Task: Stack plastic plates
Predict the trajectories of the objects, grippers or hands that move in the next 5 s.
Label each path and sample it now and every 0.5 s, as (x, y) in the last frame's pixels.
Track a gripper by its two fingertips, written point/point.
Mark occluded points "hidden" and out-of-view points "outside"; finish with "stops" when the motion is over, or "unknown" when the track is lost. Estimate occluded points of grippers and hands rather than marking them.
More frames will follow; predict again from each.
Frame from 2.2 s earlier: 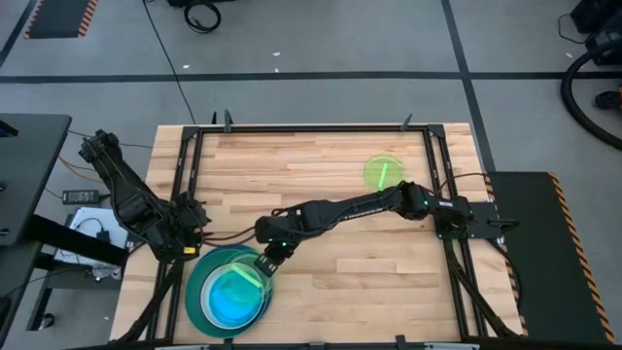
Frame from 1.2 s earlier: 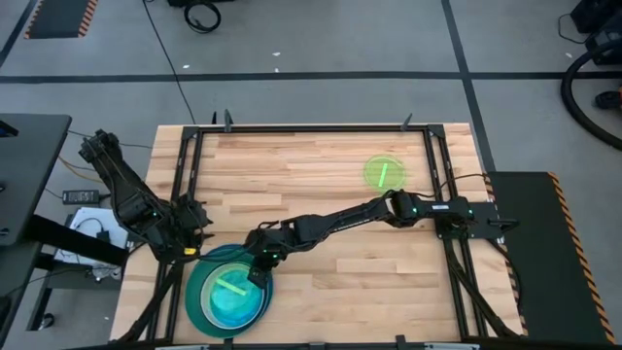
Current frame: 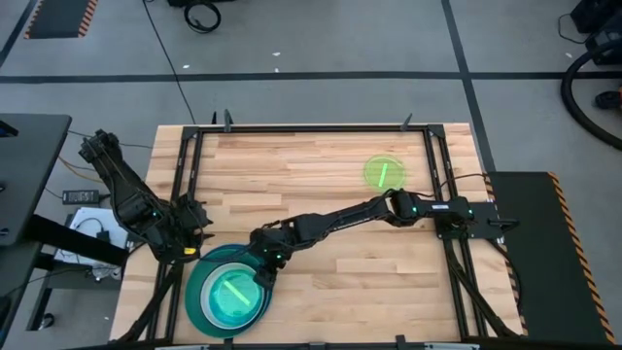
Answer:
robot's left gripper: (212, 223)/(214, 235) (212, 223)/(214, 235) (212, 224)/(214, 235) (212, 224)/(213, 236) (214, 221)/(216, 232) (227, 202)/(230, 215) (235, 207)/(240, 220) (268, 244)/(266, 256) (275, 243)/(272, 252) (272, 247)/(269, 257) (272, 247)/(269, 257)
robot's right gripper: (257, 280)/(262, 272) (267, 276)/(271, 267) (316, 233)/(318, 222) (319, 206)/(321, 199) (349, 172)/(351, 166) (374, 169)/(377, 164) (383, 159)/(388, 156) (387, 153)/(395, 148) (391, 158)/(399, 154) (387, 162)/(392, 158) (388, 165)/(391, 162)

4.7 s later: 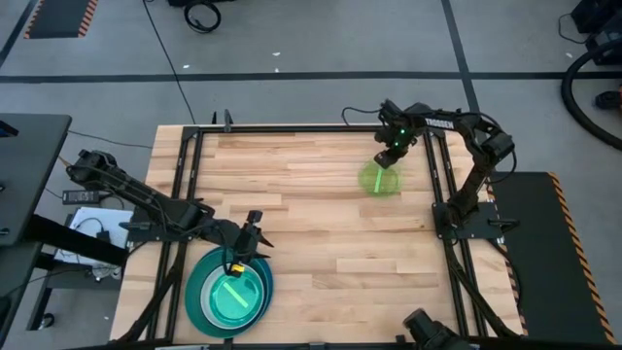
translucent green plate: (379, 178) (381, 177) (382, 176) (382, 177) (378, 176) (369, 176) (349, 181) (326, 188) (304, 179) (290, 170) (287, 168)
robot's left gripper: (272, 248)/(269, 257) (272, 247)/(269, 257) (272, 247)/(269, 256) (271, 246)/(268, 255) (270, 246)/(268, 255) (270, 246)/(267, 255) (260, 247)/(258, 256) (255, 245)/(254, 254) (257, 207)/(261, 217) (259, 172)/(269, 181) (257, 163)/(267, 172)
robot's right gripper: (385, 165)/(389, 162) (391, 165)/(394, 162) (391, 159)/(395, 156) (390, 162)/(393, 159) (388, 163)/(390, 161) (384, 163)/(384, 163) (364, 164)/(364, 164) (339, 172)/(339, 172) (323, 161)/(323, 161) (311, 154)/(311, 154) (308, 152)/(308, 152)

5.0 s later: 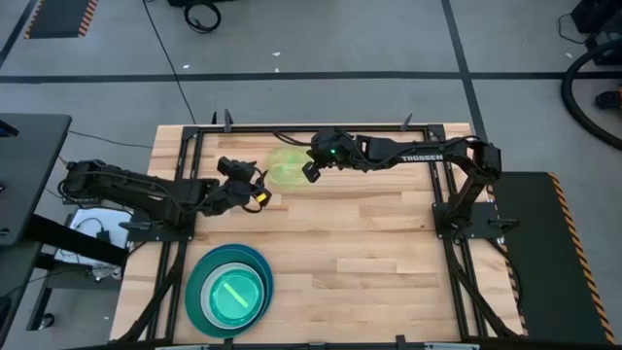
translucent green plate: (287, 168) (285, 166) (284, 165) (283, 165) (283, 176) (276, 213) (247, 257) (230, 285) (231, 290) (233, 295) (233, 296)
robot's left gripper: (257, 163)/(267, 172) (255, 159)/(265, 166) (259, 162)/(261, 164) (260, 163)/(260, 163) (262, 167)/(262, 167) (257, 195)/(257, 195) (233, 246)/(233, 246) (219, 261)/(219, 261) (222, 270)/(223, 270) (224, 271)/(226, 278) (217, 265)/(219, 272)

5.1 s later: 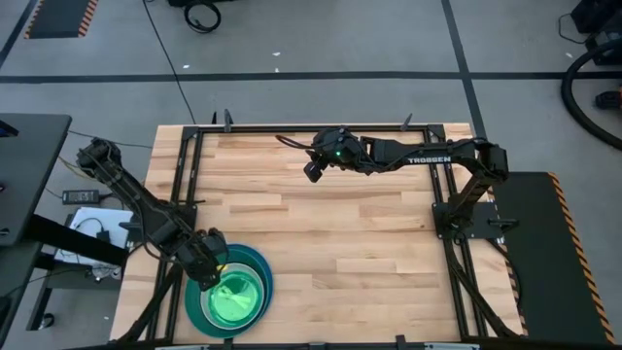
robot's left gripper: (217, 265)/(219, 272) (231, 246)/(232, 254) (238, 212)/(239, 217) (251, 223)/(251, 223) (247, 216)/(247, 216) (245, 224)/(245, 224) (245, 233)/(245, 233) (246, 222)/(246, 222) (245, 213)/(245, 213) stops
robot's right gripper: (306, 151)/(311, 145) (306, 150)/(311, 145) (305, 150)/(310, 144) (304, 151)/(309, 145) (298, 164)/(300, 157) (341, 158)/(343, 152) (389, 156)/(389, 150) (399, 164)/(399, 158) (390, 172)/(390, 167) (386, 174)/(387, 171) (388, 170)/(389, 166)

